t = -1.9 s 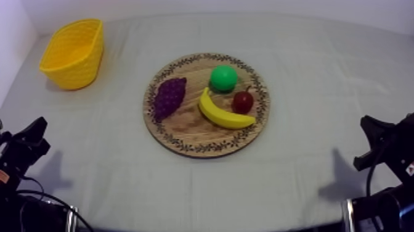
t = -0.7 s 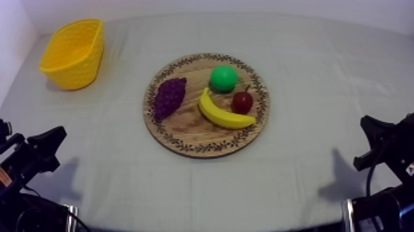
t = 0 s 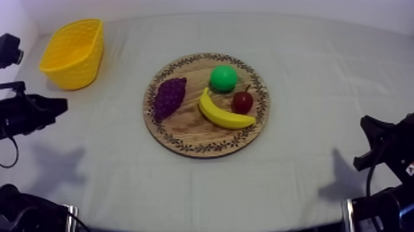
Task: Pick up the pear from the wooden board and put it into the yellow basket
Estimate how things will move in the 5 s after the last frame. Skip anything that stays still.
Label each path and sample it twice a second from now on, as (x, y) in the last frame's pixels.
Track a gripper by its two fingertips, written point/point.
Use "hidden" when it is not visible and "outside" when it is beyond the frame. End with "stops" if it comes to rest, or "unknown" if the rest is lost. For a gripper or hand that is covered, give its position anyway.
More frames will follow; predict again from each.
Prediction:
robot's left gripper: (66, 108)/(66, 108) (94, 84)/(94, 84) (149, 65)/(149, 65) (191, 59)/(191, 59) (217, 53)/(218, 53) (211, 55)/(228, 55) (199, 59)/(241, 59) (200, 66)/(245, 67) (199, 74)/(240, 76) (202, 76)/(238, 78) (207, 80)/(235, 82)

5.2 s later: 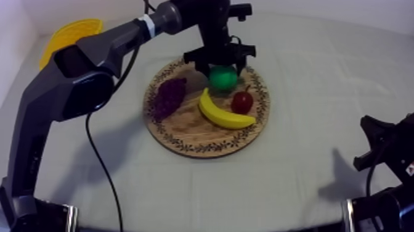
round green fruit: (223, 78) (203, 47) (183, 16) (113, 13) (63, 19) (50, 31) (65, 45) (76, 55) (78, 62) (78, 65) hidden
robot's left gripper: (206, 76)/(235, 79) (198, 53)/(231, 54) (165, 22)/(200, 19) (100, 22)/(131, 15) (41, 29)/(67, 19) (38, 37)/(62, 27) (59, 54)/(81, 47) (62, 57)/(91, 46) (57, 54)/(88, 43) (51, 47)/(82, 36) (46, 43)/(70, 34)

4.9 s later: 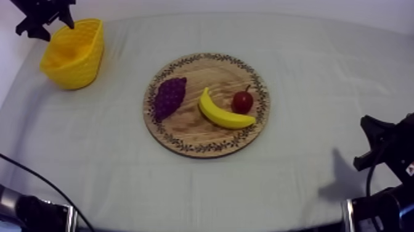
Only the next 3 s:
robot's left gripper: (47, 41)/(73, 32) (37, 54)/(52, 50) (31, 61)/(35, 60) (25, 92)/(27, 92) (23, 115)/(23, 115) (32, 126)/(32, 126) (34, 122)/(34, 122)

